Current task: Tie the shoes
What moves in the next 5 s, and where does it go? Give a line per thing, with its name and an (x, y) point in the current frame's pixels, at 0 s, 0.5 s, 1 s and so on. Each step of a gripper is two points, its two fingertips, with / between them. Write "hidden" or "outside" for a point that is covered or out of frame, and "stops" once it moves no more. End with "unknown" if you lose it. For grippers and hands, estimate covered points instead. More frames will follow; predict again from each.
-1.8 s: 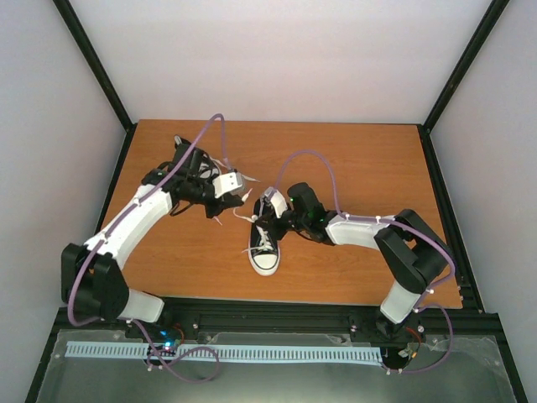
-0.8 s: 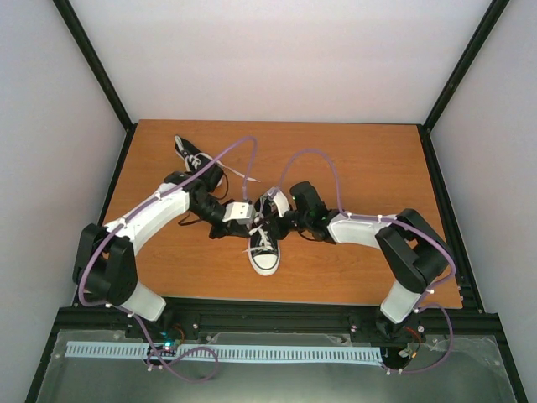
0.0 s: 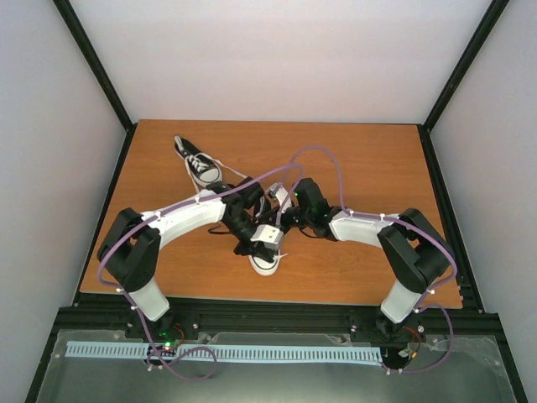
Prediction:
robot's left gripper: (273, 262)/(273, 262) (288, 251)/(284, 261) (266, 216)/(264, 228) (246, 219)/(248, 231) (251, 215)/(251, 231) (259, 219)/(257, 234) (263, 222)/(261, 232) (260, 225)/(259, 231) stops

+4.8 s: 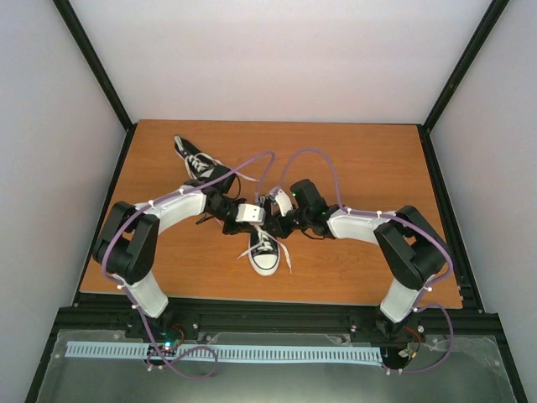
robot's right gripper: (261, 227)/(265, 224) (263, 228)/(264, 227) (265, 226)/(265, 226) (265, 229)/(265, 228) (265, 231)/(265, 231) (264, 231)/(267, 228) (273, 216)/(276, 214) (265, 227)/(268, 224) (264, 228)/(264, 227) stops

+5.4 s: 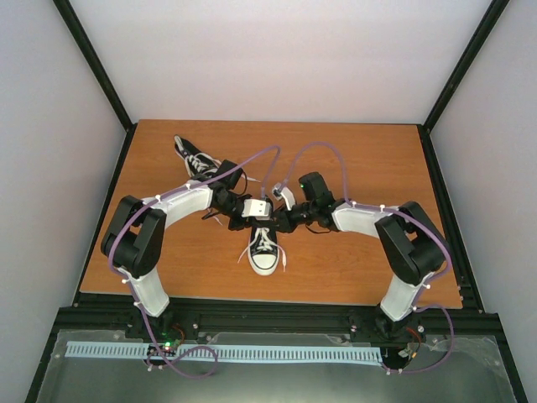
robot's left gripper: (263, 226)/(263, 226) (263, 226)/(263, 226) (263, 225)/(263, 225) (262, 225)/(262, 225) (261, 225)/(261, 225) (259, 216)/(259, 223) (258, 213)/(257, 222) (270, 206)/(270, 212) (264, 218)/(266, 225) (264, 216)/(265, 223) (265, 221)/(266, 230)
robot's right gripper: (262, 224)/(265, 221) (270, 224)/(272, 223) (263, 229)/(264, 228) (261, 228)/(263, 225) (261, 229)/(261, 229) (265, 225)/(266, 225) (268, 229)/(268, 228) (268, 229)/(269, 229) (269, 233)/(269, 232) (270, 231)/(270, 230) (266, 228)/(266, 228)

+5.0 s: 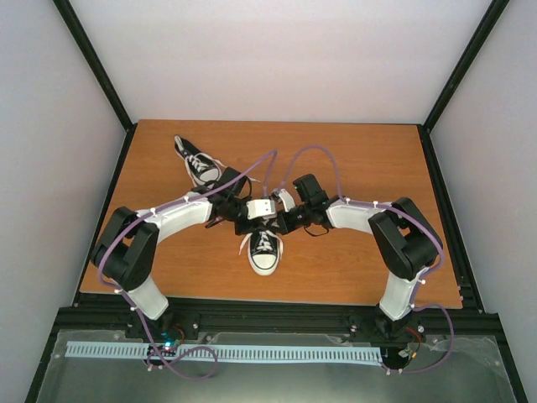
robot's left gripper: (265, 221)/(266, 230) (265, 225)/(265, 225) (264, 223)/(264, 223) (263, 224)/(263, 224) (254, 224)/(255, 224) (256, 227)/(256, 227) (257, 227)/(257, 229) (249, 209)/(251, 218) (251, 209)/(251, 221) (254, 213)/(253, 225) (257, 219)/(257, 229)
robot's right gripper: (266, 228)/(266, 228) (268, 228)/(268, 228) (270, 229)/(271, 229) (272, 230)/(272, 229) (278, 235)/(278, 235) (269, 225)/(278, 221) (266, 217)/(267, 217) (258, 211)/(258, 211) (257, 212)/(259, 211) (258, 214)/(268, 209) (270, 204)/(276, 202)

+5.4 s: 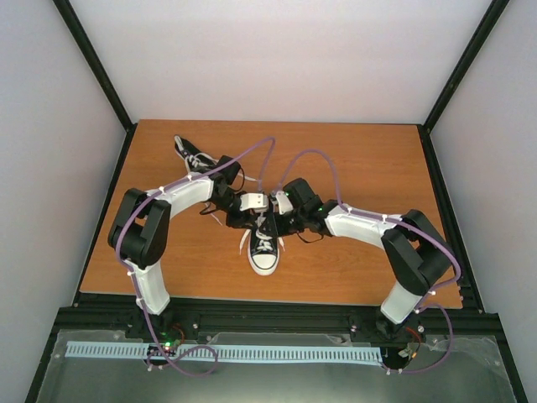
robot's left gripper: (257, 219)/(257, 229) (258, 220)/(258, 229) (259, 220)/(258, 230) (259, 221)/(259, 230) (263, 219)/(262, 228) (266, 220)/(265, 229) (265, 226)/(265, 228) (265, 223)/(265, 224) stops
robot's right gripper: (260, 231)/(265, 230) (262, 228)/(268, 227) (262, 229)/(269, 228) (266, 229)/(266, 229) (269, 225)/(269, 225) (268, 222)/(268, 222) (266, 223)/(266, 223) (264, 226)/(264, 225) (273, 223)/(277, 221) (275, 226)/(277, 226) (267, 226)/(269, 225)

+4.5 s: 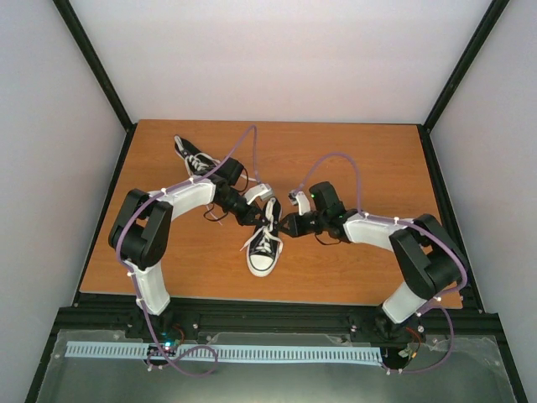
robot's left gripper: (267, 223)/(267, 223) (266, 222)/(266, 222) (262, 212)/(264, 219) (254, 221)/(254, 224) (260, 219)/(260, 221) (262, 224)/(262, 225) (260, 219)/(260, 223) (265, 201)/(267, 208) (266, 207)/(268, 214) (265, 209)/(267, 215) (266, 213)/(266, 213)
robot's right gripper: (276, 227)/(278, 226) (267, 225)/(269, 225) (265, 224)/(267, 223) (265, 225)/(267, 225) (263, 224)/(265, 223) (263, 223)/(264, 223) (267, 226)/(267, 226) (263, 224)/(263, 224) stops

